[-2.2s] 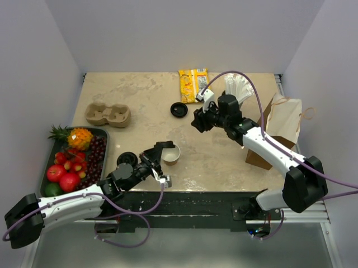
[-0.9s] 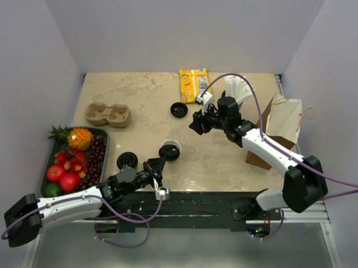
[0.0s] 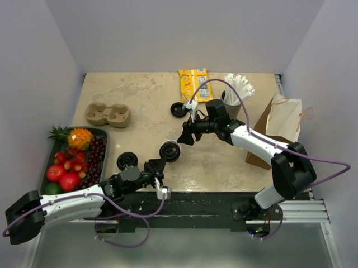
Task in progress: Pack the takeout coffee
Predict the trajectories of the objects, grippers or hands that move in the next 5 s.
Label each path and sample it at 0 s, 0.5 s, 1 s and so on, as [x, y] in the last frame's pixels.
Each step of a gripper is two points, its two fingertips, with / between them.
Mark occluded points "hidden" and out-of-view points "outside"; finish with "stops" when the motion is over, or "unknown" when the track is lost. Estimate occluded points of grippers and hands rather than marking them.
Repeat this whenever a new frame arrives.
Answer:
robot's left gripper: [166, 159]/[166, 162] [165, 158]/[165, 161] [166, 156]/[166, 160] [166, 156]/[166, 160] [166, 156]/[166, 160] [170, 151]/[172, 160] [154, 121]/[163, 133] [155, 136]/[161, 138] [155, 145]/[160, 146] stops
robot's right gripper: [177, 141]/[182, 133] [173, 144]/[177, 136] [171, 143]/[176, 136] [170, 146]/[174, 139] [170, 147]/[173, 140] [168, 146]/[171, 136] [184, 130]/[191, 126] [186, 139]/[191, 138] [182, 147]/[186, 146] [181, 149]/[185, 148] [179, 148]/[183, 148]

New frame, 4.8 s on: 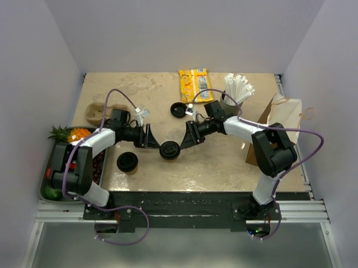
brown paper coffee cup: [170, 152] [170, 153] [169, 153] [169, 154] [168, 156] [167, 158] [166, 158] [166, 159] [166, 162] [163, 166] [159, 167]
black cup lid: [169, 150] [169, 151] [169, 151] [169, 151] [168, 153] [167, 155] [166, 155] [166, 155] [167, 158] [163, 162] [159, 164]
robot's right gripper: [180, 148]/[184, 147] [179, 149]/[183, 149] [179, 151]/[183, 151] [179, 152]/[184, 152] [177, 150]/[183, 149] [176, 150]/[182, 148] [175, 152]/[182, 148] stops

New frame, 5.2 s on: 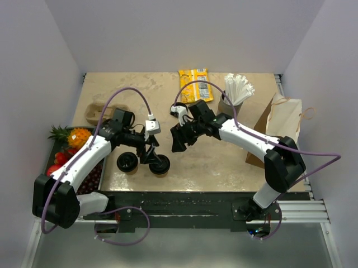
robot's left gripper: [159, 146]/[161, 161] [161, 154]/[162, 170] [163, 154]/[163, 170] [164, 155]/[163, 173] [168, 146]/[168, 162] [159, 147]/[161, 163] [159, 151]/[160, 167] stops
robot's right gripper: [172, 151]/[180, 143] [176, 154]/[184, 146] [176, 153]/[183, 146] [175, 153]/[183, 146] [174, 152]/[182, 144] [174, 148]/[181, 140] [171, 150]/[178, 141] [168, 162]/[174, 155] [167, 163]/[173, 157] [164, 166]/[171, 159] [164, 154]/[170, 148]

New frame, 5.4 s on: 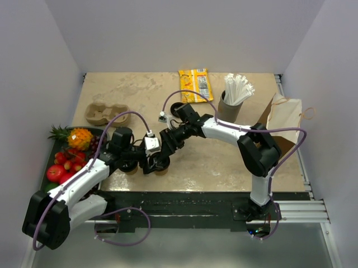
robot's left gripper: [159, 150]/[163, 167] [157, 146]/[163, 163] [151, 129]/[160, 146] [143, 141]/[152, 154] [144, 149]/[148, 164] [146, 152]/[150, 165] [147, 153]/[152, 166] [150, 159]/[155, 170] [152, 165]/[158, 173] [152, 147]/[157, 159] [143, 117]/[152, 130]
robot's right gripper: [160, 158]/[166, 153] [161, 159]/[168, 154] [159, 144]/[166, 137] [172, 150]/[180, 142] [172, 159]/[179, 152] [169, 156]/[176, 149] [167, 157]/[175, 150] [166, 156]/[173, 150] [168, 156]/[176, 151] [166, 149]/[174, 142] [179, 108]/[190, 98]

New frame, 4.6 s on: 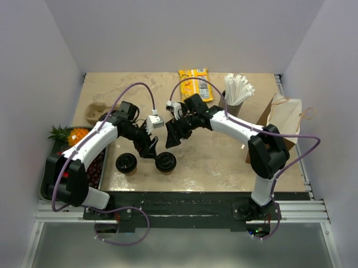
robot's left gripper: [152, 145]/[157, 158] [141, 111]/[151, 124] [106, 95]/[120, 101] [99, 102]/[110, 107] [101, 95]/[106, 104] [105, 108]/[115, 111] [101, 106]/[112, 109] [104, 110]/[114, 113] [104, 110]/[112, 112] [105, 111]/[111, 113] [103, 104]/[109, 106]
robot's right gripper: [166, 147]/[174, 140] [188, 98]/[200, 87] [222, 100]/[237, 92] [220, 102]/[234, 95] [217, 107]/[230, 100] stops

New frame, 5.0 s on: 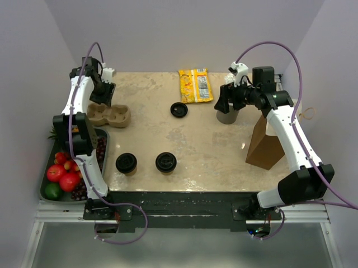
cardboard cup carrier: [108, 114] [108, 114] [108, 114] [108, 114] [108, 114] [108, 114] [108, 113] [107, 110] [107, 101] [115, 96] [136, 95]
robot's left gripper: [101, 104]/[110, 106] [102, 108]/[111, 110] [104, 111]/[112, 113] [104, 111]/[111, 113] [104, 111]/[112, 113] [104, 112]/[112, 114] [104, 112]/[111, 114] [102, 108]/[109, 110] [101, 105]/[107, 106] [110, 94]/[116, 96] [137, 94]/[142, 99]
robot's right gripper: [215, 107]/[228, 101] [216, 106]/[229, 99] [216, 106]/[229, 99] [216, 106]/[229, 99] [216, 106]/[229, 99] [215, 105]/[228, 99] [215, 105]/[228, 99] [215, 106]/[228, 100] [214, 107]/[227, 101] [221, 78]/[235, 69] [298, 91]/[323, 89]

